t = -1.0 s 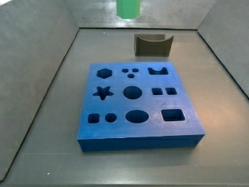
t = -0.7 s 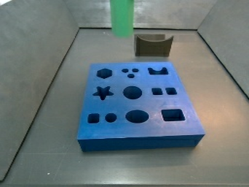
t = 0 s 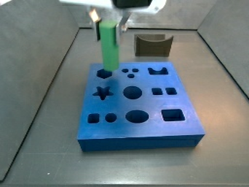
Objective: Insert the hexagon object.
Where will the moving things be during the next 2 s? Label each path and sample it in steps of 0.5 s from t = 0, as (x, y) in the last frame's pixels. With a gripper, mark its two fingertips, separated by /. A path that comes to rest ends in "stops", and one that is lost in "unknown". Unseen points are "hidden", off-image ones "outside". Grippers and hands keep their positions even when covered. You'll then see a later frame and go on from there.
green hexagonal peg: (110, 46) (107, 55) (103, 55) (101, 59) (100, 65)
robot gripper: (98, 41)/(118, 45) (95, 50)/(114, 54) (91, 50)/(111, 54) (90, 55)/(109, 60) (90, 64)/(108, 70)

